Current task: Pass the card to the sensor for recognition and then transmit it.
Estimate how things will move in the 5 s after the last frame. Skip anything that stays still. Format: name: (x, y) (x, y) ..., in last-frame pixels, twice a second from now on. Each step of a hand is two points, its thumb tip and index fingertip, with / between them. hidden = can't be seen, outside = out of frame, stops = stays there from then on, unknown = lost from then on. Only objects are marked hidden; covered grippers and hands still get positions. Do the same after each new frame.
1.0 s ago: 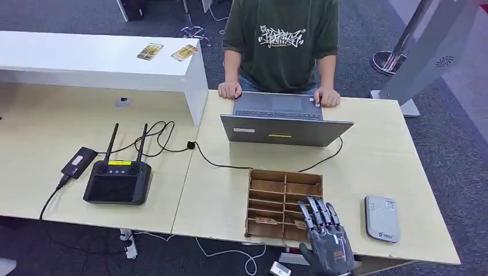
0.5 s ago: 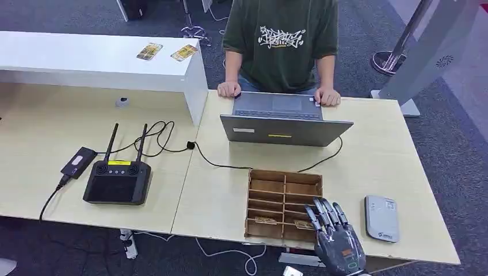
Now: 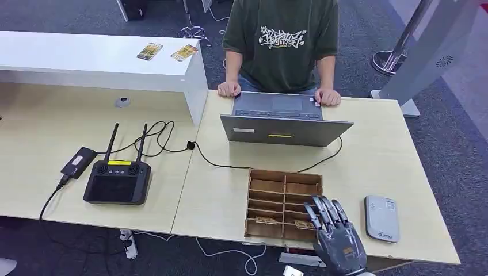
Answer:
yellow card: (304, 225) (304, 225) (304, 225) (306, 226) hidden hidden hidden (318, 207) (352, 202) (385, 197) (383, 160)
robot hand: (317, 236)/(306, 204) (315, 236)/(303, 203) (314, 236)/(303, 203) (315, 231)/(309, 219) (317, 228)/(312, 221) (322, 223)/(316, 216) (327, 216)/(321, 209) (333, 210)/(326, 202) (369, 209)/(363, 200) (405, 209)/(401, 198) (404, 171)/(398, 160)
human hand on the right: (316, 101)/(323, 104) (316, 101)/(323, 104) (316, 101)/(323, 104) (316, 101)/(323, 104) (316, 101)/(323, 104) (316, 101)/(323, 104) (316, 101)/(323, 104) (316, 101)/(323, 104) (321, 98)/(327, 101) (325, 94)/(331, 98) (327, 82)/(334, 86)

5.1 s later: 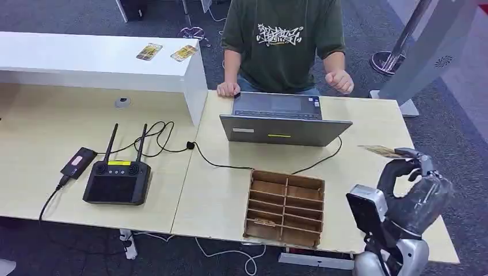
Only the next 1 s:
yellow card: (380, 151) (335, 105) (313, 78)
robot hand: (403, 162)/(395, 150) (352, 109)/(341, 102) (326, 78)/(322, 70)
human hand on the right: (328, 79)/(334, 84) (329, 67)/(334, 75) (309, 77)/(316, 83)

